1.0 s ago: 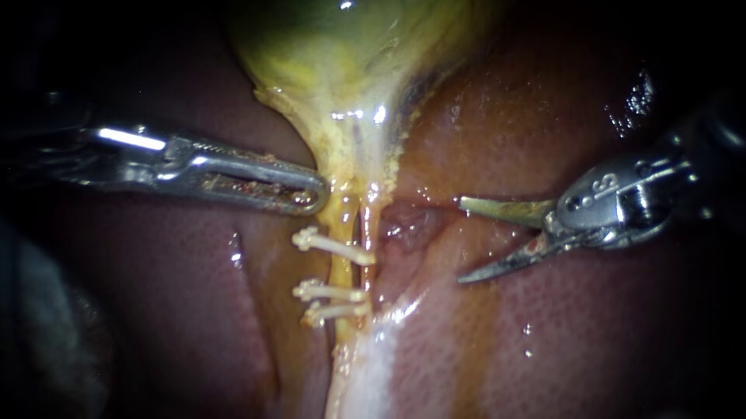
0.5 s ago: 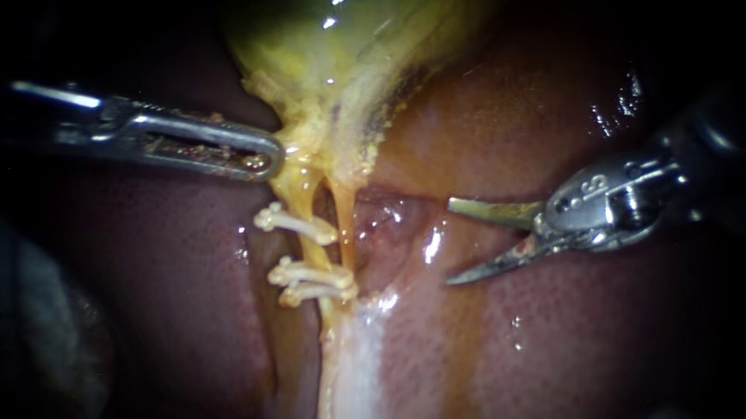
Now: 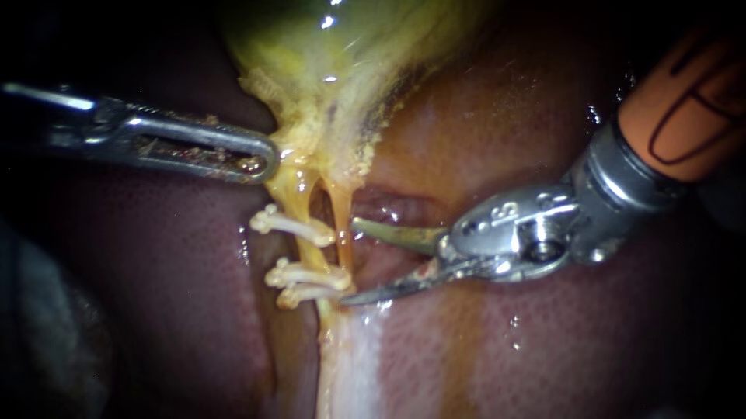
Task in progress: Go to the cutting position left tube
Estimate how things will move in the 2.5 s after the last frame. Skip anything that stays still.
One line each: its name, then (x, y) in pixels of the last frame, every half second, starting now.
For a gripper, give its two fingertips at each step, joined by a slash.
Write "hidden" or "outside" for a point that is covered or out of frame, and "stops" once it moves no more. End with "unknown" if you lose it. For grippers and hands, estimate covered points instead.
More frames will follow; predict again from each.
right gripper: (352, 222)/(339, 301) (334, 229)/(322, 304) (321, 233)/(313, 302) (293, 233)/(285, 298) (251, 232)/(240, 294) (226, 232)/(213, 291)

